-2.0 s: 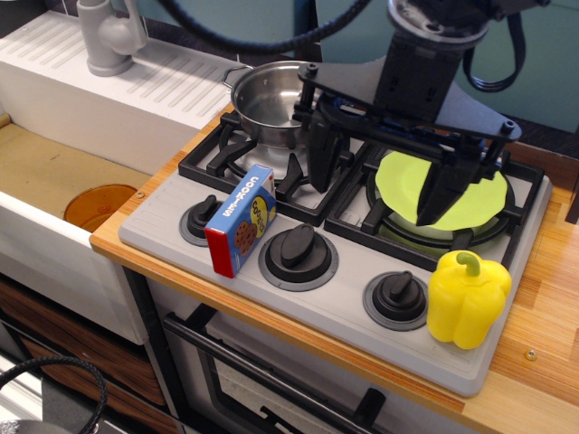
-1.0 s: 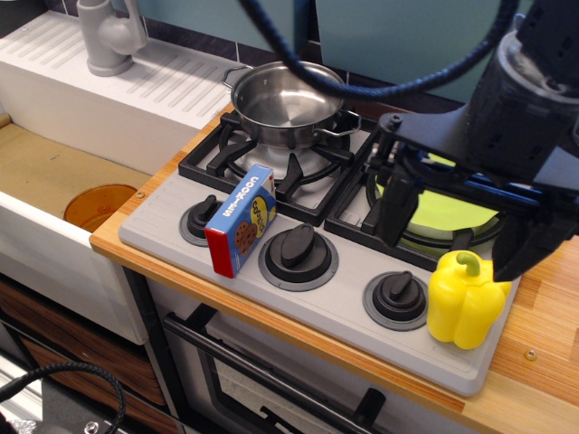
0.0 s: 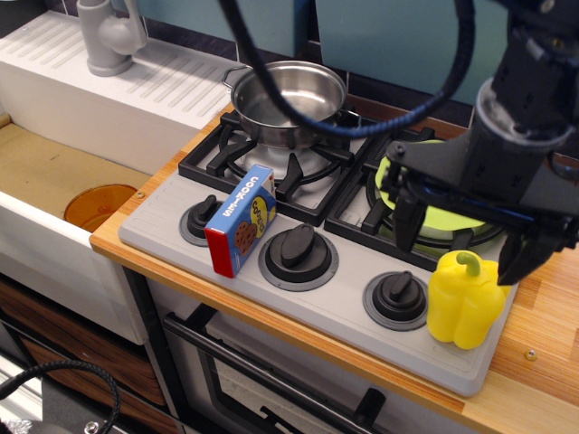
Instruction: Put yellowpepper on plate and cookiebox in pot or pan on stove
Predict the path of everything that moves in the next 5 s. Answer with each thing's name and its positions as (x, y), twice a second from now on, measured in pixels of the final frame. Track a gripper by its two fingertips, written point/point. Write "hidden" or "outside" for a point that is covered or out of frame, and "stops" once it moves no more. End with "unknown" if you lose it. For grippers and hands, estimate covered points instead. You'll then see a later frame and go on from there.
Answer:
yellow bell pepper: (467, 300) (465, 298) (470, 300) (467, 300) (472, 273) (472, 156) (462, 126) (457, 152) (451, 175) stops
black two-finger gripper: (404, 251)/(503, 285) (413, 275)/(509, 304) (421, 296)/(514, 322) (420, 293)/(512, 320) (424, 263)/(519, 295) (426, 145)/(517, 171) (421, 117)/(500, 136) (416, 143)/(494, 159) (410, 159)/(492, 179) (398, 130)/(484, 154) (385, 110)/(471, 143)

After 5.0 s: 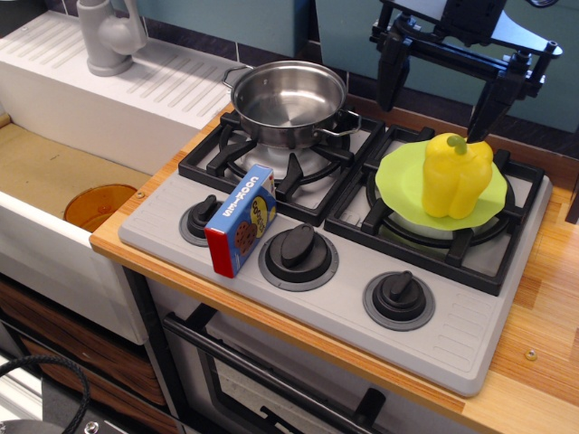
blue cookie box: (241, 221) (241, 221) (241, 221) (241, 221) (241, 221) (241, 221) (241, 221) (239, 205) (238, 128) (259, 51) (290, 61)
black two-finger gripper: (385, 110)/(471, 143) (365, 103)/(454, 136) (287, 89)/(371, 123) (247, 122)/(328, 152) (208, 155)/(285, 182) (197, 162)/(270, 187) (198, 192)/(268, 215) (227, 182)/(262, 195) (230, 99)/(265, 115) (253, 21)/(287, 38) (281, 37)/(314, 50)

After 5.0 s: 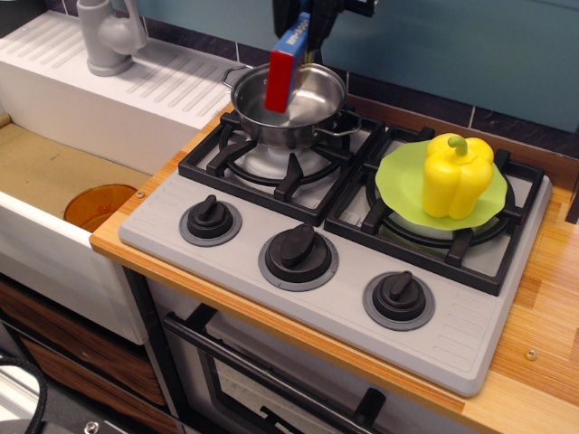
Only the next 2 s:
blue cookie box: (290, 61) (294, 82) (280, 91) stops
black two-finger gripper: (281, 37)/(314, 50) (280, 39)/(329, 57) (278, 35)/(346, 59) (308, 43)/(386, 73) (339, 52)/(427, 87)

